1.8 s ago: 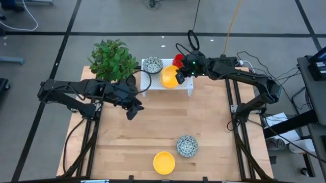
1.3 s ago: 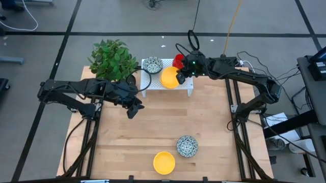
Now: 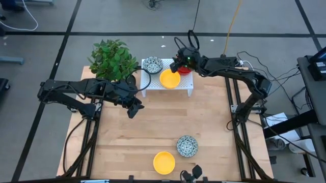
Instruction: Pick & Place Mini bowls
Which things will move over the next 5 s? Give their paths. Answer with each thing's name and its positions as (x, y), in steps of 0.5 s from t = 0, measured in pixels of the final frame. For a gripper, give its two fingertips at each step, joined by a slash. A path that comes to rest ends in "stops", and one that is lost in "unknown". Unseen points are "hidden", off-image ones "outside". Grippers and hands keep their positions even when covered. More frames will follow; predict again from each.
yellow bowl: (164, 163) (164, 163) (164, 163) (164, 163) (164, 163) (164, 163) (166, 165) (167, 168) (166, 168) (167, 168) (170, 157)
robot's left gripper: (143, 102)/(144, 106) (142, 103)/(144, 107) (140, 111)/(142, 115) (142, 122)/(142, 127) (152, 133)/(153, 138) (160, 147)/(162, 151) (160, 151)/(162, 154) (164, 154)/(166, 158) (160, 157)/(162, 161) (160, 156)/(161, 158) (168, 151)/(168, 152)
robot's right gripper: (173, 58)/(176, 55) (173, 59)/(175, 56) (189, 111)/(189, 106) (197, 141)/(194, 136) (200, 144)/(199, 139) (206, 147)/(204, 142) (208, 150)/(207, 145) stops

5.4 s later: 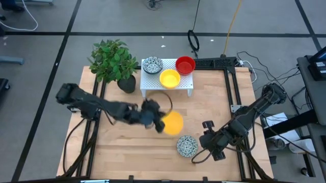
yellow bowl: (172, 123) (170, 91) (169, 78) stops
blue and white patterned bowl: (187, 146) (187, 146) (187, 146) (187, 146) (187, 146) (187, 146) (187, 146) (187, 146) (186, 142) (178, 128) (170, 117)
robot's left gripper: (166, 115)/(167, 115) (163, 78)/(163, 78) (162, 72)/(162, 72) (161, 70)/(161, 70) (160, 69)/(162, 70) (167, 69)/(170, 72) (173, 108)/(173, 112) (170, 123)/(171, 127) (167, 131)/(167, 135) (170, 127)/(169, 133) (173, 116)/(173, 122)
robot's right gripper: (205, 146)/(203, 141) (197, 124)/(197, 119) (195, 114)/(195, 109) (194, 113)/(195, 108) (194, 113)/(195, 108) (198, 122)/(197, 117) (205, 143)/(201, 139) (199, 151)/(195, 149) (195, 149)/(194, 148) (186, 137)/(186, 137) (173, 120)/(173, 120)

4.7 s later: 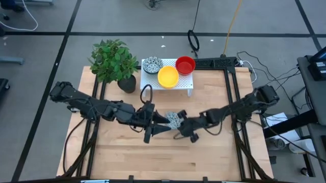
blue and white patterned bowl: (173, 120) (169, 115) (165, 112) (165, 112) (165, 112) (165, 112) (162, 111) (167, 110) (168, 83) (161, 60) (154, 61)
robot's left gripper: (171, 122)/(171, 128) (173, 117)/(173, 123) (172, 116)/(171, 121) (154, 111)/(155, 117) (159, 115)/(157, 121) (161, 117)/(160, 123) (160, 119)/(160, 120) (163, 120)/(163, 121) (171, 94)/(171, 94) (163, 64)/(164, 65) (157, 63)/(158, 64)
robot's right gripper: (178, 130)/(178, 130) (171, 119)/(171, 119) (172, 119)/(171, 115) (184, 110)/(185, 104) (201, 107)/(202, 102) (210, 111)/(210, 106) (211, 110)/(211, 106) (210, 112)/(210, 107) stops

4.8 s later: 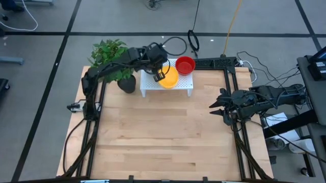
blue and white patterned bowl: (155, 60) (153, 62) (152, 63) (152, 65) stops
robot's left gripper: (159, 64)/(160, 64) (155, 65)/(156, 66) (153, 68)/(154, 69) (155, 68)/(156, 70) (156, 68)/(157, 72) (157, 58)/(160, 65) (153, 61)/(157, 69) (129, 75)/(132, 83) (119, 83)/(122, 91) (123, 101)/(128, 108) (141, 124)/(144, 131)
robot's right gripper: (210, 113)/(209, 108) (209, 113)/(209, 108) (209, 113)/(209, 108) (209, 113)/(209, 108) (209, 113)/(209, 108) (209, 113)/(209, 108) (212, 110)/(211, 106) (206, 109)/(205, 105) (203, 111)/(202, 107) stops

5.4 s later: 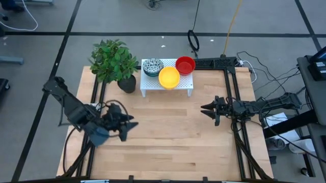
robot's left gripper: (136, 118)/(139, 124) (136, 109)/(136, 114) (133, 98)/(132, 102) (126, 95)/(125, 100) (127, 97)/(128, 102) stops

